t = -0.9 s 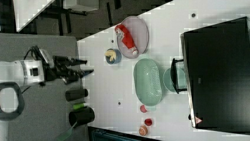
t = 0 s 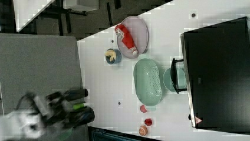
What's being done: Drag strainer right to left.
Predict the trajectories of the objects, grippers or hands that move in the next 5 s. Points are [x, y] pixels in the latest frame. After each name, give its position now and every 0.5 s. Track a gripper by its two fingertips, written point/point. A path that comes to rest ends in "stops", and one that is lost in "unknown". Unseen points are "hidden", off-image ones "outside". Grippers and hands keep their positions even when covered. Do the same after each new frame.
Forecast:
green oval strainer: [148, 82] [148, 82] [148, 82] [147, 82] [145, 81] [138, 84] [132, 85] [125, 86] [119, 86] [114, 86] [109, 86]
black two-finger gripper: [79, 95]/[87, 110] [123, 86]/[129, 102] [140, 77]/[144, 92] [142, 74]/[145, 89] [143, 74]/[146, 89] [134, 77]/[137, 92] [128, 79]/[131, 93] [122, 79]/[126, 93] [117, 79]/[120, 93] [113, 80]/[115, 93] [108, 80]/[109, 92]

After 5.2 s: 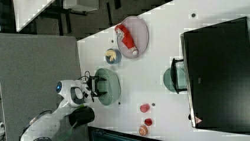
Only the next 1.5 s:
black two-finger gripper: [107, 80]/[107, 92] [105, 81]/[106, 93] [97, 77]/[100, 90] [78, 65]/[84, 79]

